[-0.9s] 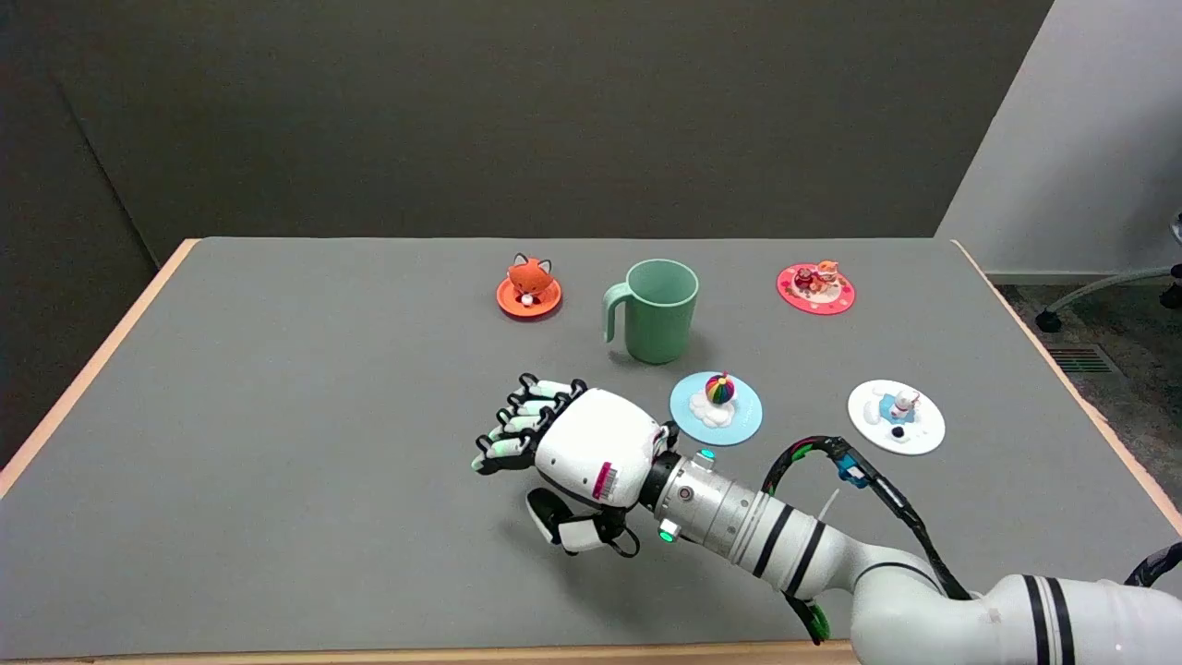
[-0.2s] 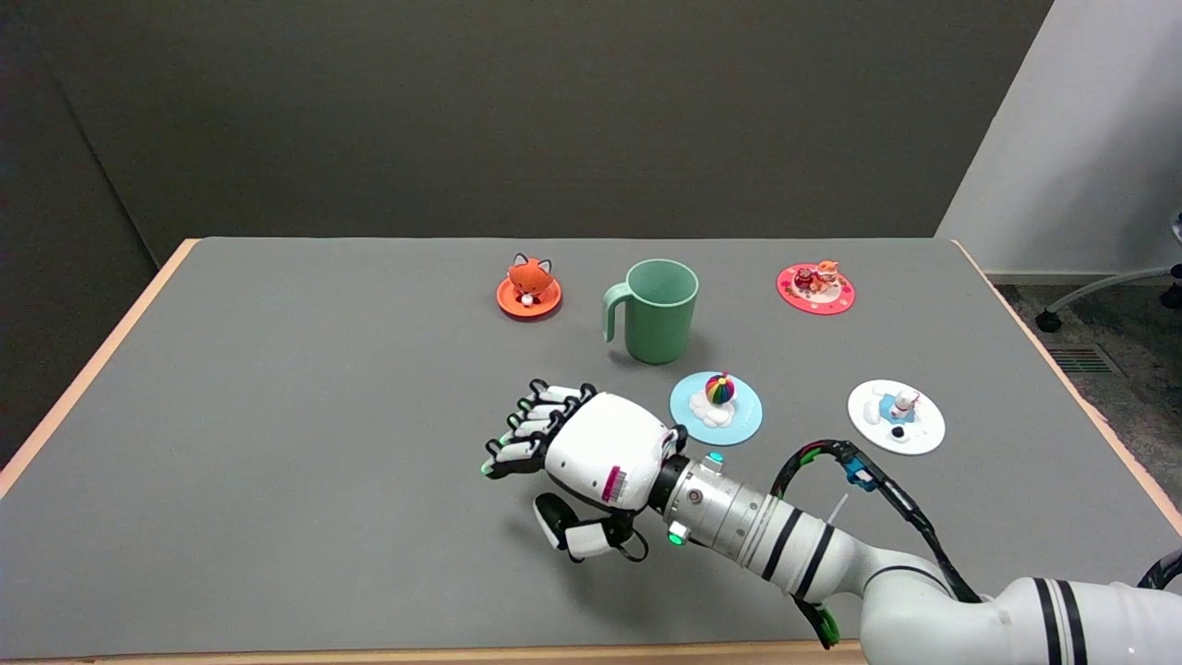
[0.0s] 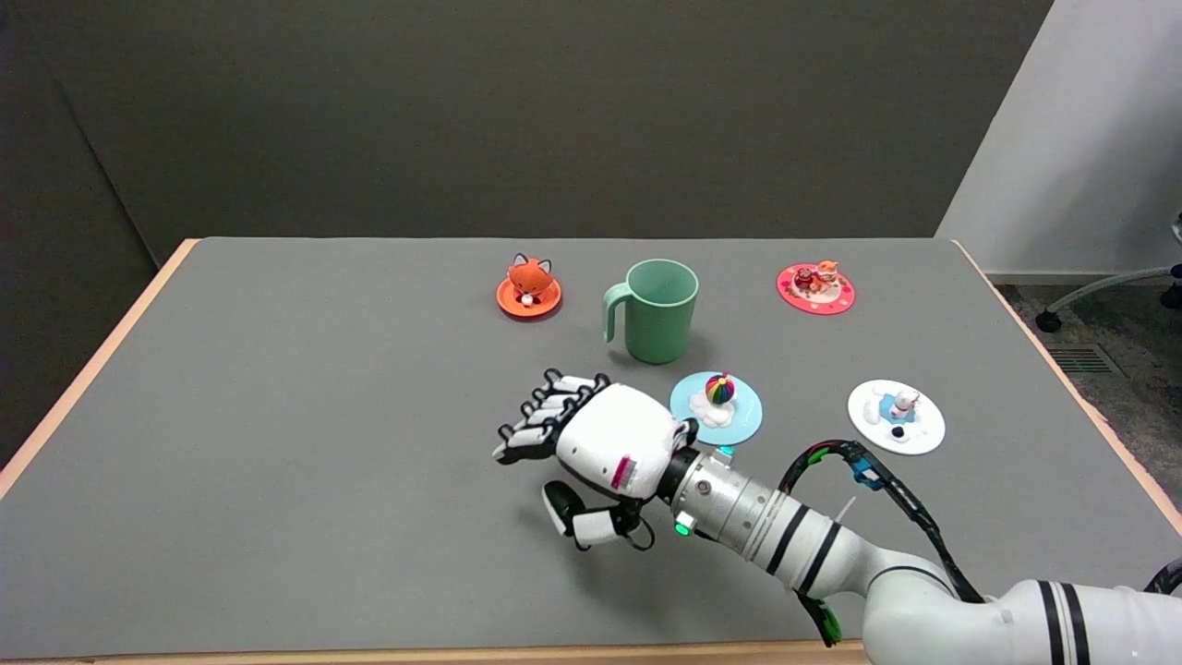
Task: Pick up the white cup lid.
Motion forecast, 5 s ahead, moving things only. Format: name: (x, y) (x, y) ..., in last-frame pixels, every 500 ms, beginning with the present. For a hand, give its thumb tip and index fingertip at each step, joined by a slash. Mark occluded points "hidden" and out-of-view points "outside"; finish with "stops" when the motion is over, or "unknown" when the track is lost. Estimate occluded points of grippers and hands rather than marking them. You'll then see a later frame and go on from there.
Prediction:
white robot hand: (550, 486)/(497, 456) (587, 441)/(543, 408) (637, 397)/(600, 362) (701, 387)/(674, 352) (764, 377)/(748, 341) (827, 368)/(822, 331) (869, 377)/(872, 334) (879, 387)/(888, 340) (882, 391)/(889, 342) (895, 396)/(899, 351) (905, 405)/(909, 360)

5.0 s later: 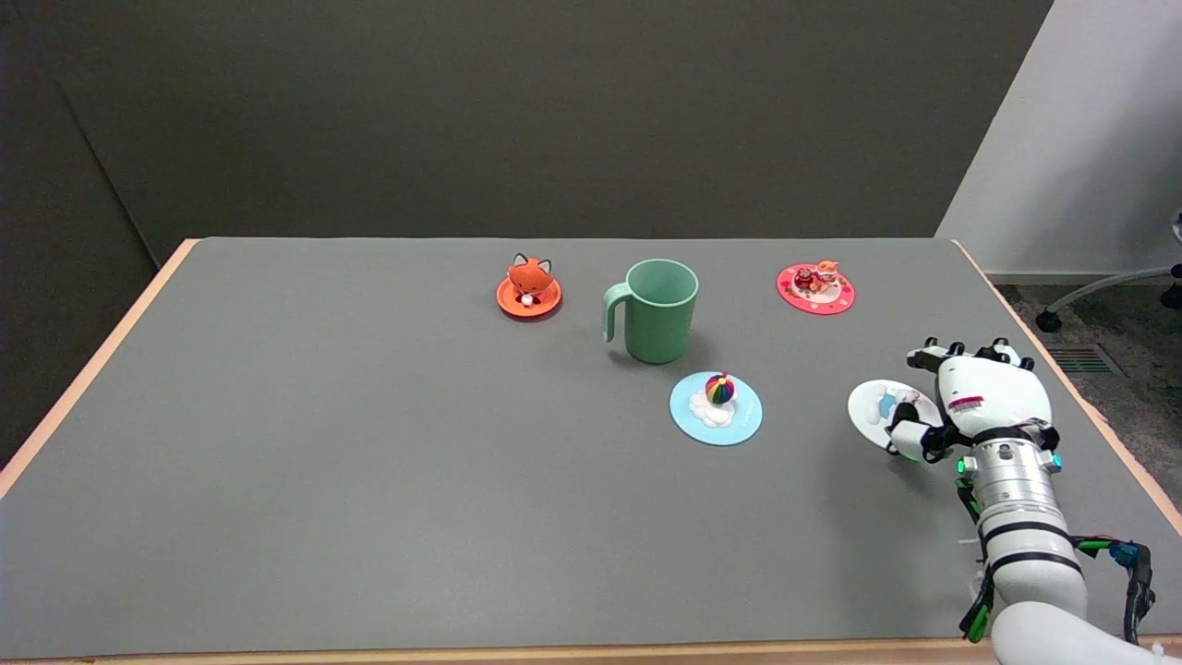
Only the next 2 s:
white robot hand: (905, 405)/(909, 360) (903, 406)/(903, 364) (907, 410)/(901, 375) (905, 413)/(899, 393) (904, 412)/(895, 399)

